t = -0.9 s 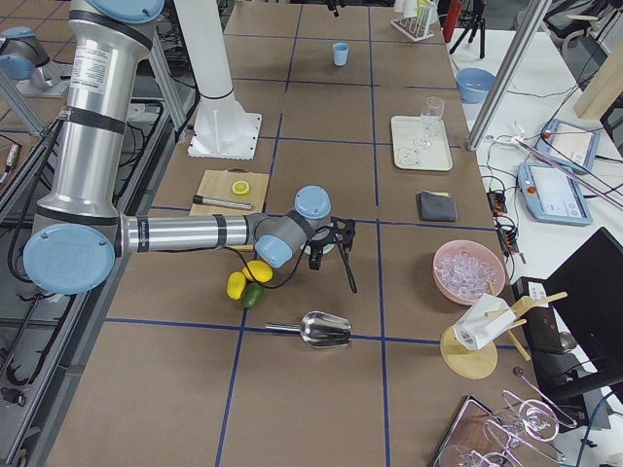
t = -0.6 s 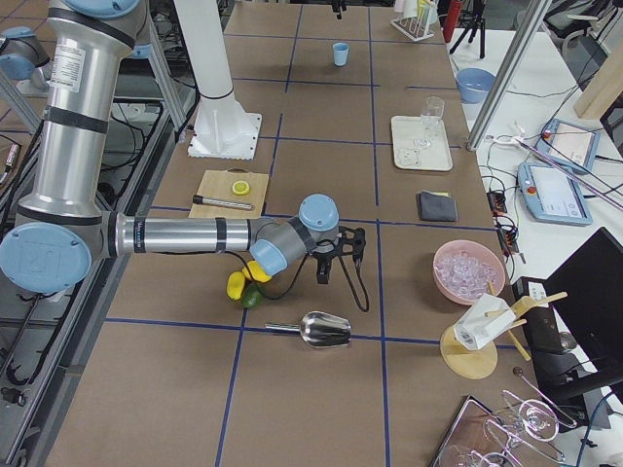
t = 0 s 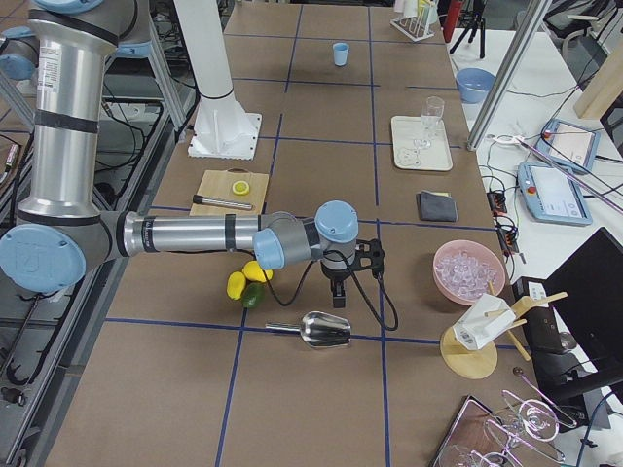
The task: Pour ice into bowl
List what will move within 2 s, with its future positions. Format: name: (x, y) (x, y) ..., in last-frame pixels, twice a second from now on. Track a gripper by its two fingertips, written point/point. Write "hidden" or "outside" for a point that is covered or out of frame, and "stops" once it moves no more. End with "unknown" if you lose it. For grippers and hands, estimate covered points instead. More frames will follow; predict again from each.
robot's left gripper: outside/(353, 3) outside outside outside outside
robot's right gripper: (336, 266)/(337, 297) (336, 278)/(339, 311) stops

